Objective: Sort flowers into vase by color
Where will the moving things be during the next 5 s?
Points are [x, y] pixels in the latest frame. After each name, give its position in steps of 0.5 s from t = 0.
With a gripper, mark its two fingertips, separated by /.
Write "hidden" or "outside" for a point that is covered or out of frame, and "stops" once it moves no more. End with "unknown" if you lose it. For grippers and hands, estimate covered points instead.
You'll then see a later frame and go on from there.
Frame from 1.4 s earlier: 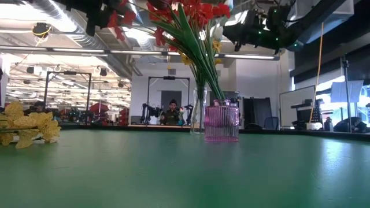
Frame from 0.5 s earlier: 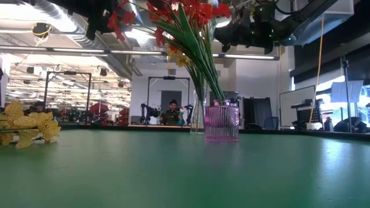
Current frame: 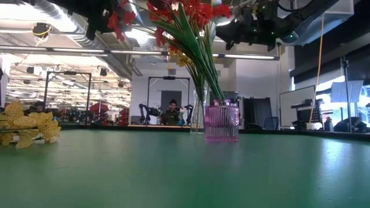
clear glass vase: [199, 112] [202, 112] [206, 112] [209, 112] stops
yellow and white flower bunch: [193, 60] [197, 60] [202, 60] stops
robot's left gripper: [132, 29]/[136, 23] [131, 30]/[135, 24] [131, 30]/[135, 25] [131, 30]/[135, 25] [131, 30]/[135, 25] [121, 44]/[126, 40] [101, 75]/[106, 71] [81, 77]/[87, 72] [65, 86]/[70, 81] outside outside
robot's right gripper: [210, 29]/[210, 30] [209, 22]/[209, 22] [209, 44]/[209, 44] [210, 44]/[209, 49] [221, 40]/[222, 45] [227, 26]/[229, 32] [228, 16]/[229, 23] [228, 15]/[229, 22] [229, 21]/[229, 29] stops

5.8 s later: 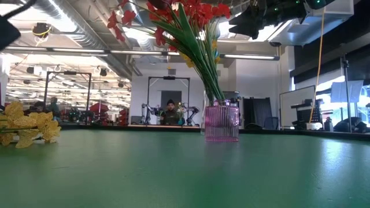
yellow flower sprig: [28, 125] [26, 126] [45, 95] [75, 47] hidden hidden hidden hidden hidden hidden hidden
robot's left gripper: outside outside outside [90, 8]/[91, 7] outside outside outside outside outside outside [150, 9]/outside
robot's right gripper: [229, 23]/[229, 31] [229, 23]/[229, 31] [229, 21]/[229, 29] [229, 21]/[229, 28] [229, 21]/[229, 28] [229, 18]/[229, 26] [220, 9]/[219, 19] outside/[204, 3] outside outside [234, 8]/[234, 8]

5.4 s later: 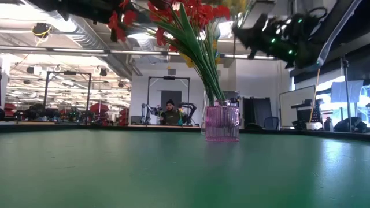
yellow flower sprig: [234, 14] [218, 33] [210, 46] [204, 54] [202, 55] [218, 56] [222, 57] stops
clear glass vase: [209, 112] [209, 112] [210, 112] [212, 112] [213, 112] [219, 112] stops
yellow and white flower bunch: [203, 60] [203, 60] [203, 60] [202, 60] [201, 60] [212, 59] [216, 59] stops
robot's left gripper: [146, 29]/[150, 21] [146, 33]/[150, 25] [146, 35]/[150, 26] [146, 35]/[150, 26] [145, 37]/[149, 29] [145, 39]/[149, 31] [145, 39]/[149, 31] [142, 43]/[146, 35] [138, 40]/[138, 30] [125, 28]/[122, 15] [122, 20]/[118, 5]
robot's right gripper: [233, 28]/[233, 28] [214, 48]/[214, 48] [209, 63]/[209, 63] [206, 65]/[206, 66] [206, 67]/[206, 68] [214, 72]/[214, 74] [222, 73]/[222, 75] [236, 60]/[236, 67] [251, 49]/[251, 57] [277, 25]/[276, 30] [285, 29]/[282, 35]

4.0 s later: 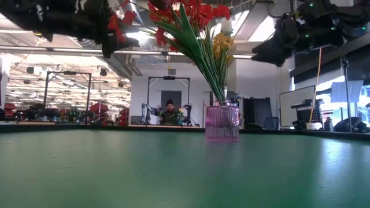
robot's left gripper: [138, 40]/[138, 30] [125, 28]/[122, 15] [122, 20]/[118, 5] [114, 51]/[106, 41] [100, 58]/[91, 47] [100, 62]/[92, 53] stops
robot's right gripper: [251, 49]/[251, 57] [277, 25]/[276, 30] [285, 29]/[282, 35] [290, 41]/[285, 46] [294, 56]/[289, 60] [284, 66]/[283, 69] stops

